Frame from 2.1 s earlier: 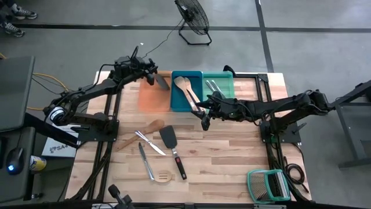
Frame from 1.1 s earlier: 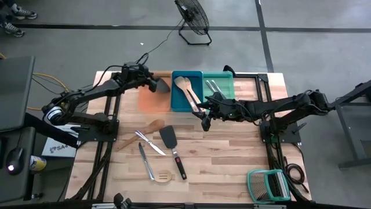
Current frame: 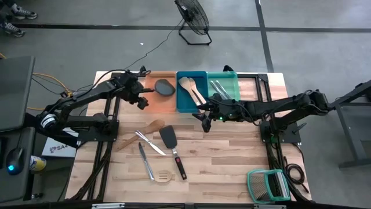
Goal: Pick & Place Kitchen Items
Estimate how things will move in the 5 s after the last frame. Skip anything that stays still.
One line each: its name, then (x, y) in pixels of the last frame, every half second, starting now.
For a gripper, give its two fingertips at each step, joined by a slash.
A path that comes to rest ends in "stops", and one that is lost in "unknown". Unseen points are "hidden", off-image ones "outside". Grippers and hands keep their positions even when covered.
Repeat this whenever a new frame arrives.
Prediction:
robot's left gripper: (143, 101)/(148, 105) (139, 107)/(144, 110) (138, 108)/(144, 111) (138, 108)/(144, 111) (138, 117)/(145, 121) (143, 127)/(145, 136) (149, 132)/(147, 142) (147, 132)/(145, 141) (151, 134)/(147, 142) stops
robot's right gripper: (193, 114)/(196, 107) (193, 114)/(196, 108) (194, 117)/(197, 110) (194, 123)/(197, 116) (197, 129)/(198, 122) (198, 131)/(199, 124) (205, 132)/(206, 125) (218, 131)/(219, 124) (220, 137)/(220, 131) stops

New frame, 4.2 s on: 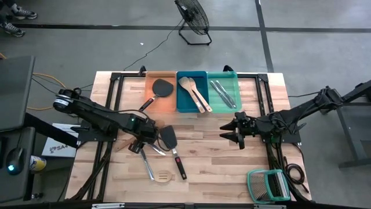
silver table knife: (150, 143) (150, 143) (150, 143) (150, 143) (150, 143) (150, 143) (151, 143) (152, 142) (159, 142) (166, 141) (180, 139)
robot's left gripper: (150, 135)/(145, 143) (151, 136)/(146, 144) (150, 136)/(145, 144) (150, 137)/(145, 144) (148, 139)/(146, 143) (147, 141)/(147, 141) (147, 141)/(147, 142) (148, 140)/(147, 141) (148, 139)/(147, 140) (157, 137)/(157, 138) (175, 134)/(174, 136)

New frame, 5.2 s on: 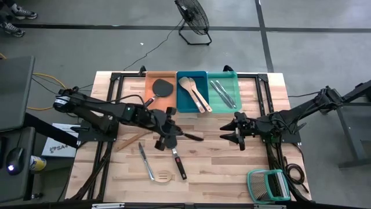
silver table knife: (185, 135) (197, 118) (203, 115) (208, 112) (209, 111) (209, 111) (210, 106) (214, 96) (219, 79) (218, 77) (218, 86)
robot's left gripper: (182, 131)/(182, 132) (197, 116)/(197, 117) (207, 111)/(207, 112) (208, 111)/(208, 113) (208, 110)/(208, 112) (208, 110)/(208, 111) (208, 109)/(208, 114) (199, 98)/(200, 104) (181, 91)/(183, 96) (172, 84)/(173, 89) (171, 83)/(172, 87)
robot's right gripper: (220, 136)/(220, 130) (219, 129)/(220, 123) (212, 121)/(214, 113) (205, 122)/(206, 113) (198, 119)/(199, 111) (199, 118)/(199, 115) (199, 120)/(199, 118) (208, 108)/(209, 106) (219, 91)/(221, 90) (219, 91)/(221, 90) (222, 98)/(223, 97)

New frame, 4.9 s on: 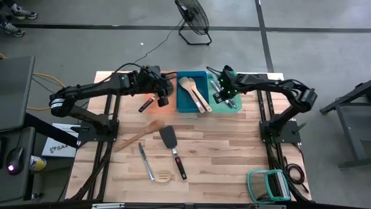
silver table knife: (218, 84) (218, 91) (218, 93) stops
robot's left gripper: (171, 83)/(172, 87) (172, 84)/(173, 88) (171, 85)/(172, 90) (171, 85)/(172, 90) (171, 86)/(171, 90) (171, 86)/(171, 90) (168, 88)/(168, 93) (162, 107)/(161, 111) (159, 122)/(157, 126) (154, 139)/(151, 143) (150, 153)/(147, 156)
robot's right gripper: (221, 97)/(223, 96) (222, 102)/(223, 101) (223, 101)/(224, 100) (224, 104)/(225, 103) (223, 105)/(225, 104) (223, 104)/(225, 103) (221, 96)/(223, 95) (220, 94)/(222, 92) (217, 108)/(219, 103) (220, 126)/(221, 118) (223, 138)/(223, 130)

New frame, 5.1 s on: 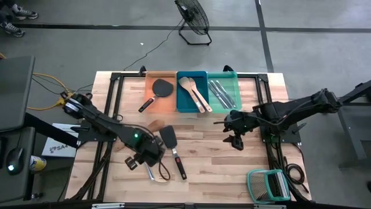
silver table knife: (146, 161) hidden hidden hidden hidden hidden (166, 150) (179, 134) (194, 115) (199, 109) (201, 109)
robot's left gripper: (151, 155)/(146, 159) (151, 162)/(142, 167) (149, 160)/(142, 165) (147, 161)/(145, 163) (147, 162)/(146, 162) (149, 162)/(149, 163) (159, 156)/(158, 157) (184, 130)/(184, 131) (197, 110)/(197, 112) (205, 106)/(205, 107) (206, 105)/(206, 107)
robot's right gripper: (223, 141)/(223, 132) (225, 145)/(225, 137) (222, 143)/(223, 135) (221, 142)/(223, 134) (221, 142)/(223, 134) (222, 143)/(223, 135) (222, 143)/(222, 134) (219, 139)/(218, 129) (206, 128)/(206, 117) (206, 111)/(206, 99) (205, 109)/(205, 98)

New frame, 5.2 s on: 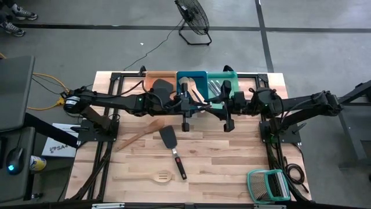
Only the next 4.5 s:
silver table knife: (202, 109) (203, 108) (208, 107) (213, 102) (219, 97) (221, 91) (220, 91) (219, 92) stops
robot's left gripper: (206, 105)/(206, 107) (206, 106)/(207, 107) (206, 103)/(207, 110) (201, 95)/(203, 102) (189, 96)/(189, 96) (173, 88)/(173, 88) (163, 86)/(163, 86) (161, 92)/(161, 92) (162, 95)/(162, 95) (162, 95)/(162, 95)
robot's right gripper: (205, 108)/(204, 101) (205, 108)/(205, 104) (205, 106)/(204, 103) (211, 99)/(211, 96) (214, 91)/(215, 88) (215, 79)/(217, 78) (216, 76)/(217, 75) (216, 79)/(218, 78) (217, 84)/(219, 83) (217, 85)/(219, 84)

